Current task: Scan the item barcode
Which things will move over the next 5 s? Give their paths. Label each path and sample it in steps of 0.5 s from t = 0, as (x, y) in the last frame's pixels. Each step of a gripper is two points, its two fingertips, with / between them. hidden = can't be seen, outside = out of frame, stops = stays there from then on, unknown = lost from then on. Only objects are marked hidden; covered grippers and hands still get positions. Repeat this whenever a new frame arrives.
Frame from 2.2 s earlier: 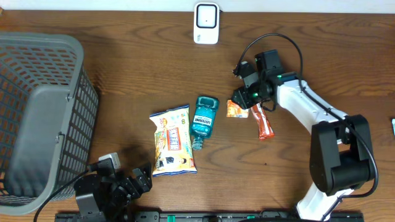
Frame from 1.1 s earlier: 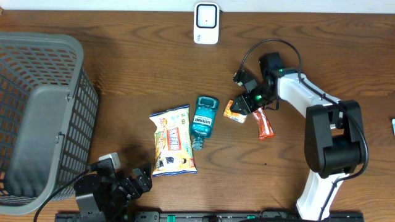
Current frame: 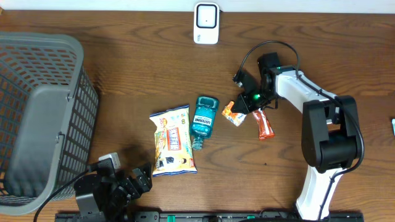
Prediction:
small orange packet: (235, 113) (228, 121) (221, 129) (225, 157) (227, 163) (223, 155) (218, 137) (214, 119) (216, 97) (224, 55) (220, 24)
robot's right gripper: (234, 111)/(234, 111) (227, 117)/(227, 117) (219, 124)/(219, 124) (224, 157)/(224, 157) (226, 160)/(226, 160) (222, 153)/(222, 153) (215, 129)/(215, 129) (214, 118)/(214, 118) (213, 95)/(213, 95) (229, 50)/(229, 50) (224, 10)/(224, 10)

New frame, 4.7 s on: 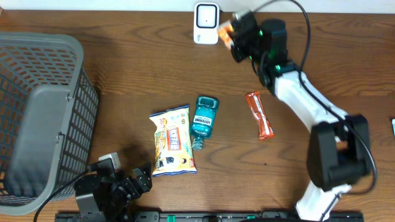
small orange packet: (228, 35) (214, 17) hidden hidden (353, 58) (369, 77) (385, 99) hidden hidden (389, 105) (389, 105)
robot's right gripper: (229, 27)/(229, 27) (217, 4)/(217, 4) (208, 10)/(208, 10) (234, 17)/(234, 17) (332, 22)/(332, 22) (382, 74)/(382, 74) outside (380, 32)/outside (269, 51)/(286, 57) (256, 90)/(256, 90) (262, 95)/(262, 95)

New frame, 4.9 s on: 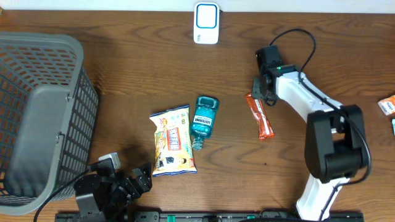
robot's right gripper: (265, 93)/(265, 93) (238, 106)/(238, 106) (249, 96)/(249, 96) (254, 116)/(254, 116) (261, 121)/(261, 121) (262, 114)/(268, 114) (276, 102)/(303, 120) (266, 103)/(273, 117) (258, 102)/(264, 116) (239, 87)/(255, 106) (249, 79)/(261, 96)

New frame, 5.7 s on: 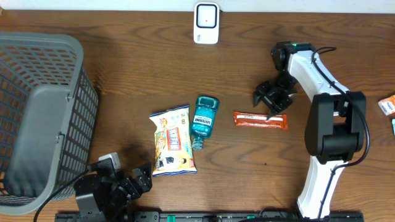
red snack bar: (260, 120) (260, 120) (260, 122) (260, 127) (263, 102) (263, 95) (264, 96) (265, 95) (266, 92) (259, 82) (250, 76)
robot's right gripper: (256, 107)/(267, 118) (266, 109)/(278, 121) (259, 115)/(270, 126) (259, 129)/(259, 129) (268, 92)/(268, 92) (262, 74)/(273, 87) (263, 87)/(271, 95) (268, 92)/(269, 93) (269, 93)/(269, 93) (262, 77)/(262, 77) (258, 68)/(258, 68)

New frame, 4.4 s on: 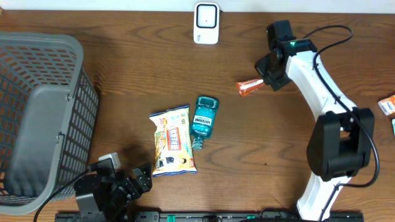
red snack bar: (261, 83) (252, 77) (251, 95) (252, 113) (251, 110) (250, 107) (245, 87) (240, 66) (228, 36) (212, 15) (206, 9)
robot's right gripper: (265, 78)/(265, 78) (259, 70)/(259, 70) (253, 82)/(253, 82) (261, 105)/(261, 105) (260, 106)/(260, 106) (253, 100)/(253, 100) (249, 97)/(249, 97) (240, 69)/(240, 69) (229, 30)/(229, 30) outside outside

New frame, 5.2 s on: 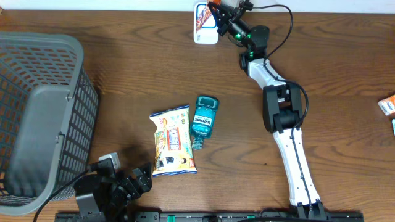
red snack bar: (207, 11) (233, 4) (306, 42) (379, 73) (391, 86) stops
teal Listerine mouthwash bottle: (204, 121) (204, 121) (204, 121) (204, 121) (204, 121) (204, 121) (204, 121) (204, 121) (206, 122) (211, 123) (213, 122)
robot's right gripper: (211, 2)/(211, 2) outside (305, 37)/(305, 37) outside outside (338, 19)/(357, 39) (219, 56)/(247, 63) (191, 106)/(218, 106) (197, 115)/(220, 114) (206, 122)/(221, 121) (211, 125)/(219, 123)

